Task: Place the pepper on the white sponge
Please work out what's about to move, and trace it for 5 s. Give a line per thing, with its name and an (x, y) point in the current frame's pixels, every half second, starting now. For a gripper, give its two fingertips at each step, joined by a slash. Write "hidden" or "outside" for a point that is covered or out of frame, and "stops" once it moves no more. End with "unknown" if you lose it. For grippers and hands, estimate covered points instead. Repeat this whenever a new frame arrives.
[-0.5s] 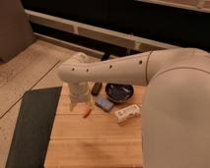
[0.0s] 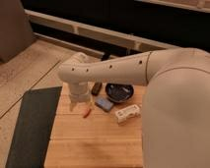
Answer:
robot's right gripper: (73, 111)/(93, 109) (73, 111)/(93, 109) (73, 111)/(93, 109) (73, 111)/(93, 108) (73, 110)/(93, 108) (66, 97)/(86, 94) (67, 94)/(87, 92) (75, 97)/(93, 96) (74, 103)/(92, 104) (77, 108)/(94, 109) (79, 110)/(93, 111)

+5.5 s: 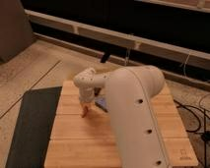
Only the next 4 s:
red chili pepper: (86, 108) (87, 104) (90, 95) (98, 100) (98, 102) (99, 104) (102, 101) (102, 102) (101, 103)
robot's right gripper: (85, 109)/(88, 109) (87, 103)/(88, 103) (92, 95)/(93, 95) (99, 102)/(100, 102) (99, 104)/(100, 104) (101, 105)/(102, 105) (102, 103)/(106, 104) (94, 103)/(110, 106) (92, 102)/(111, 106)

